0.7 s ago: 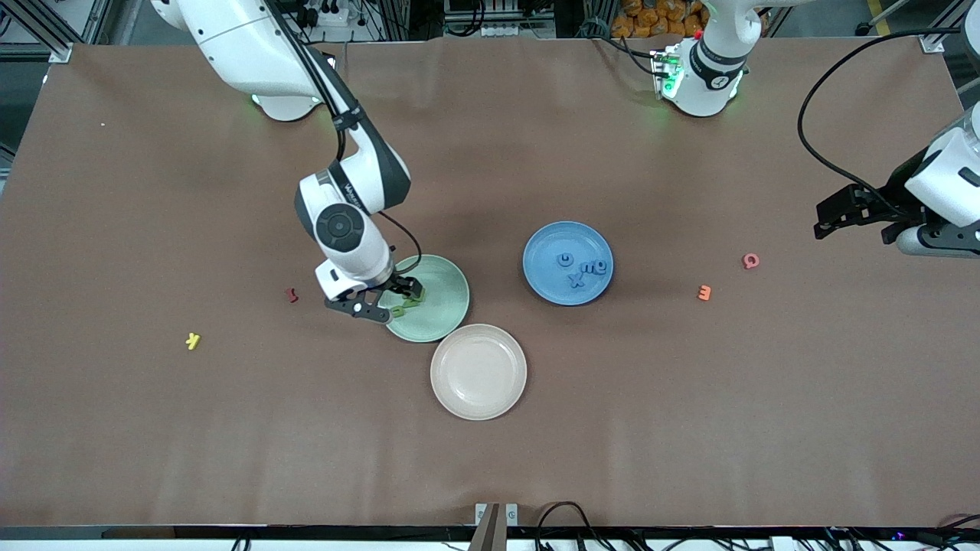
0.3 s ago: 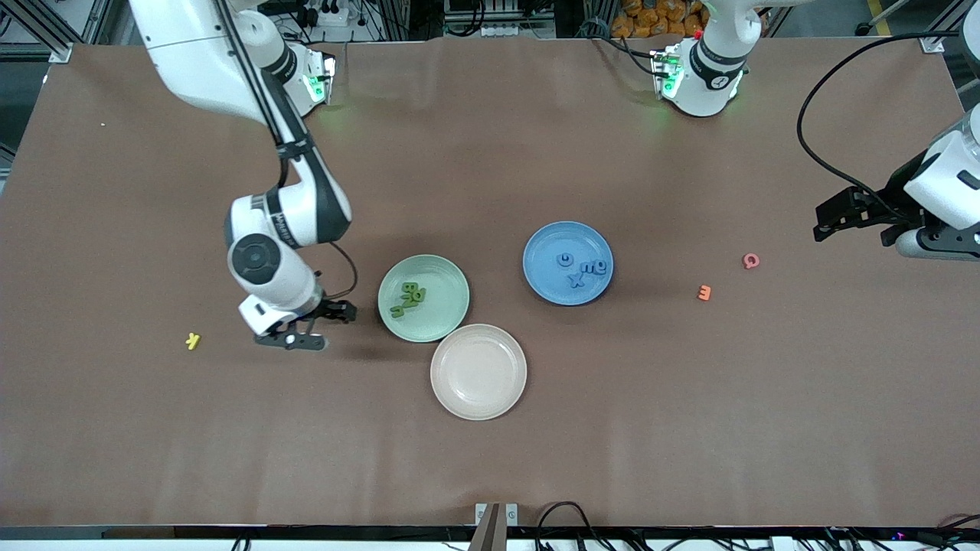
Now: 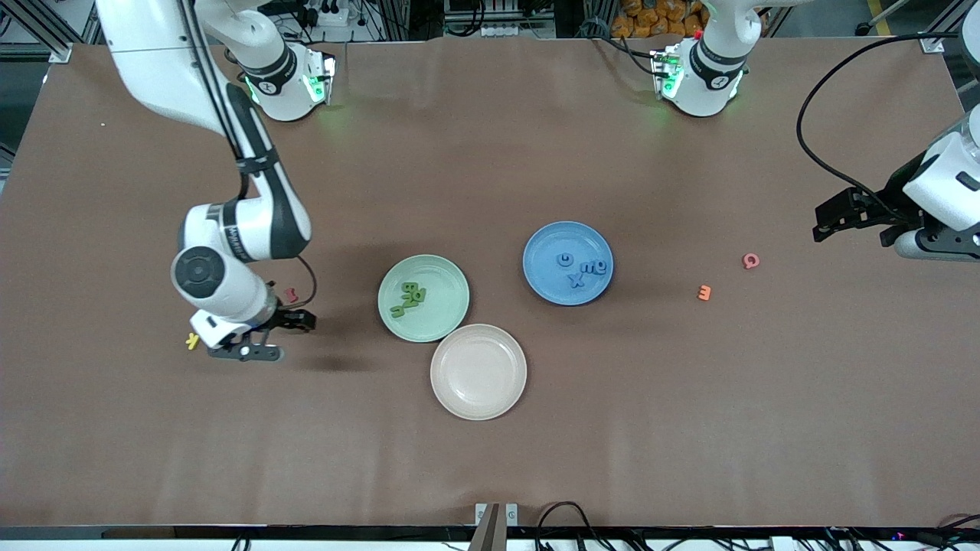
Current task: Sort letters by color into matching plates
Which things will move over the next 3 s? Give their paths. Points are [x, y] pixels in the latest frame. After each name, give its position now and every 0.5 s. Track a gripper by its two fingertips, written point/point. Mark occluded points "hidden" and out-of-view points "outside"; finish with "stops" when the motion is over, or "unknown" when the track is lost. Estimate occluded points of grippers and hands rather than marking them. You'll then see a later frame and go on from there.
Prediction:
robot's right gripper: [262, 325]/[304, 328] [201, 327]/[245, 331] [149, 291]/[199, 296] [97, 246]/[154, 251] [48, 198]/[112, 205] [41, 202]/[104, 209] unknown

